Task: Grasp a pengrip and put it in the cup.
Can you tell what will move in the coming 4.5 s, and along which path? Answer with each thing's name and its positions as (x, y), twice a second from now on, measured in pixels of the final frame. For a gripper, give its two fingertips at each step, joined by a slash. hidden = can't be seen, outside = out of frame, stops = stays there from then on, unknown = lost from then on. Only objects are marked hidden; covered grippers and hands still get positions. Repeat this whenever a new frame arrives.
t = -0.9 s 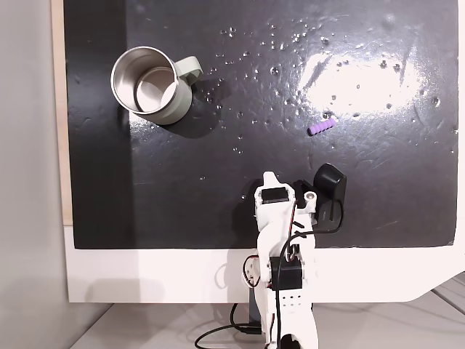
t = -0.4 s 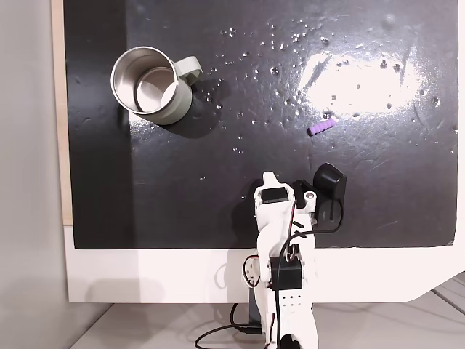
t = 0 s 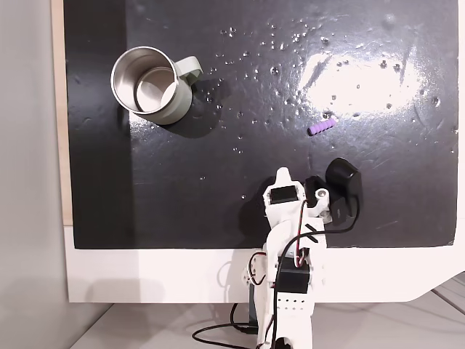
gripper: (291, 170)/(291, 170) (310, 165)/(309, 160) (315, 147)/(311, 128) (330, 138)/(328, 119) (326, 136)/(323, 119) (326, 135)/(325, 134) (289, 120)/(288, 119) (193, 105)/(193, 104) (149, 93)/(148, 92) (140, 88)/(128, 74)

